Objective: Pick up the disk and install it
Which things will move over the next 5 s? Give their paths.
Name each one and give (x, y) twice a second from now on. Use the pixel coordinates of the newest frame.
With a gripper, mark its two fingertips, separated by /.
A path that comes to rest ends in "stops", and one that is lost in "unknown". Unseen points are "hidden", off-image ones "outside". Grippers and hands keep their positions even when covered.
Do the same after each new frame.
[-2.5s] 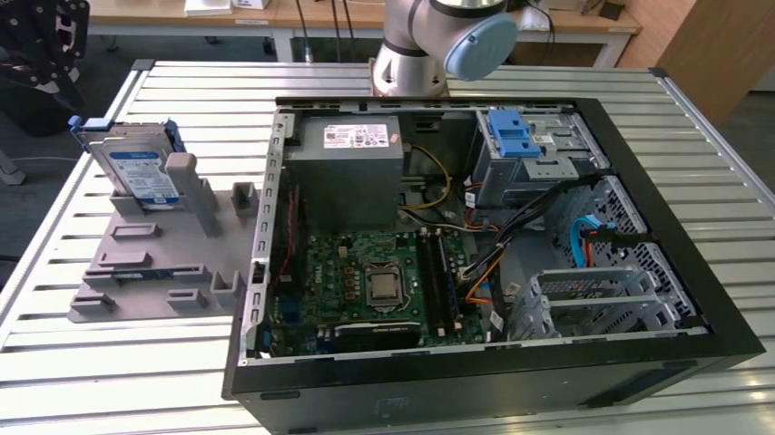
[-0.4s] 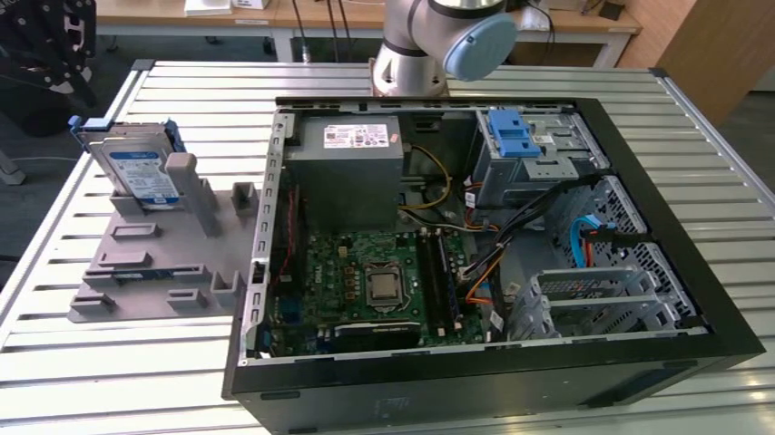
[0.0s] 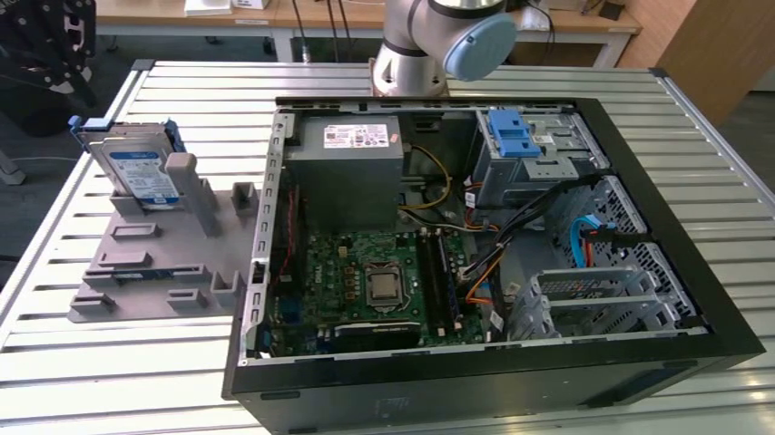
gripper: (92, 107)/(92, 107) (93, 106)/(92, 106) (92, 106)/(92, 106) (93, 107)/(93, 107) (90, 109)/(90, 109) (87, 111)/(86, 111) (87, 111)/(86, 111) (87, 111)/(86, 111) (86, 111)/(86, 111) (92, 109)/(84, 119) (96, 109)/(82, 127)

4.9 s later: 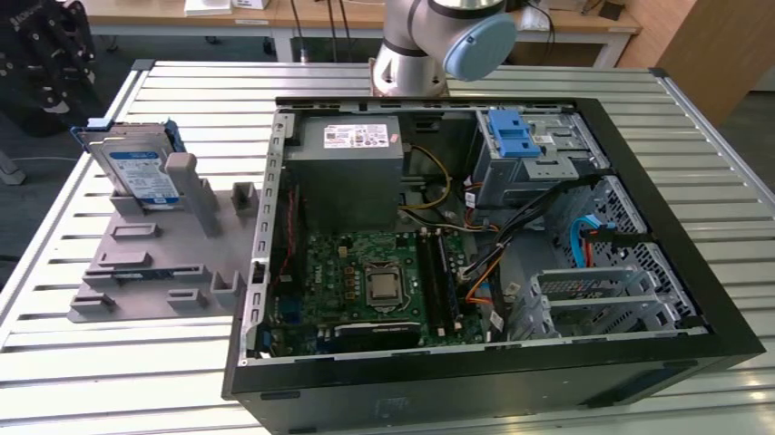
gripper: (96, 109)/(83, 125) (98, 112)/(85, 130) (99, 115)/(86, 133) (100, 114)/(86, 135) (102, 113)/(87, 136) (104, 109)/(86, 139) (106, 112)/(89, 141) (107, 115)/(90, 144) (108, 118)/(91, 147) (110, 123)/(94, 152) (112, 125)/(96, 155)

